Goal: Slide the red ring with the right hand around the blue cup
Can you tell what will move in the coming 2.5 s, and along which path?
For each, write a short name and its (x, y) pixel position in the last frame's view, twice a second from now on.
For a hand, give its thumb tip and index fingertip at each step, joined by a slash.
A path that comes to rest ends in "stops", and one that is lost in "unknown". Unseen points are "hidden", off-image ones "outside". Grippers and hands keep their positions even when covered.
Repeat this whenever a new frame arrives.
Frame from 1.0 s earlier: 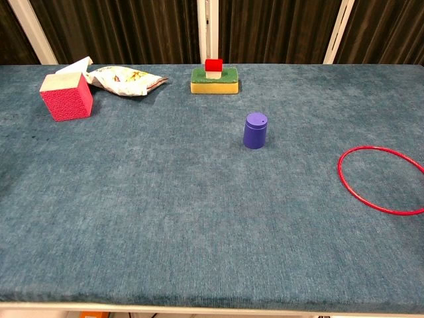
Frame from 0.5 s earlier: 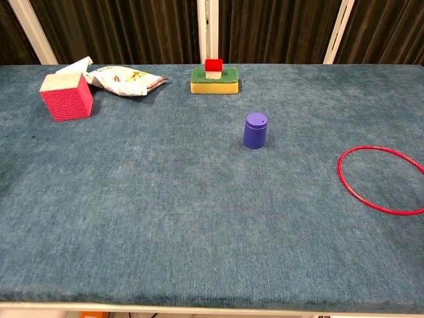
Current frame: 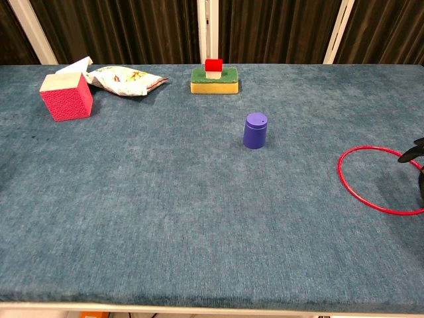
red ring: (388, 180) (388, 180) (377, 176) (354, 129) (278, 102) (249, 142)
right robot hand: (423, 222)/(423, 207) (411, 217)/(405, 210) (410, 212)/(408, 209) (392, 166)/(389, 164) (315, 130)/(313, 128) (300, 151)/(278, 123)

